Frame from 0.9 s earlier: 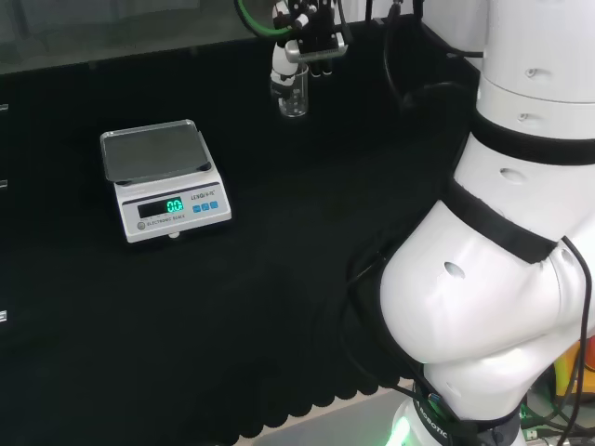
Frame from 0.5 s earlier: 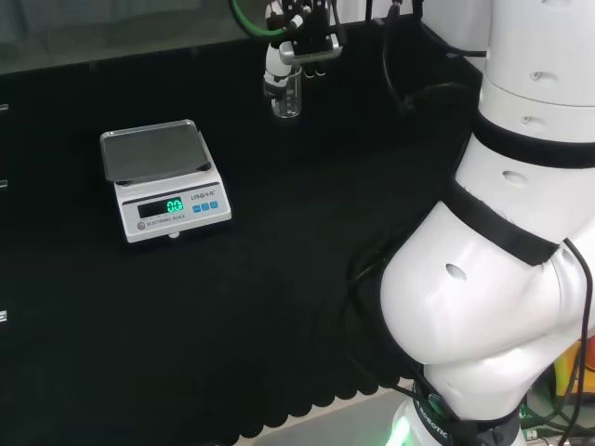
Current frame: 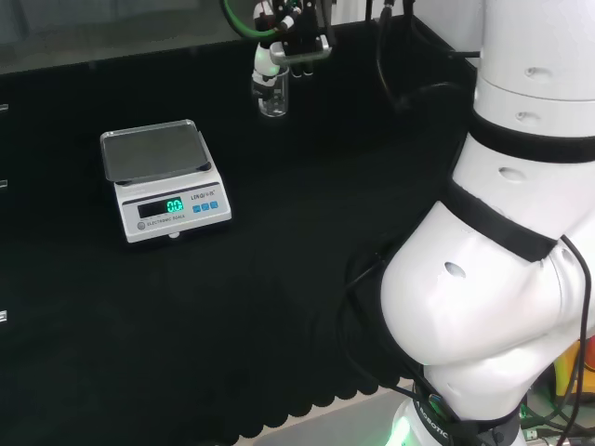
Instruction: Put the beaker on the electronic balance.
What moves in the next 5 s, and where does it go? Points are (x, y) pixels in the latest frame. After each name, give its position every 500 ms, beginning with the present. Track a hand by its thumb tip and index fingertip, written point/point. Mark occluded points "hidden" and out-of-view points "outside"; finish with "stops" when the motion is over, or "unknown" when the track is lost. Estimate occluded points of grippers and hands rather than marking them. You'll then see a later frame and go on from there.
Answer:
clear glass beaker: (272, 91) (234, 93) (197, 94) (160, 108) (153, 121) (146, 134) (146, 140) (150, 138) stops
five-fingered robot hand: (264, 95)/(274, 81) (227, 96)/(237, 82) (190, 97)/(199, 83) (153, 110)/(164, 97) (146, 124)/(157, 109) (139, 138)/(150, 121) (139, 145)/(150, 127) (142, 145)/(154, 126) stops

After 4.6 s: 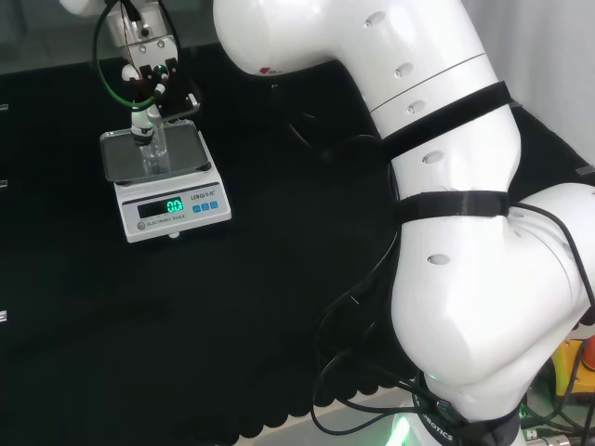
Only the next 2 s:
five-fingered robot hand: (143, 141)/(155, 123) (139, 141)/(156, 122) (136, 140)/(156, 121) (131, 136)/(159, 117) (126, 130)/(162, 112)

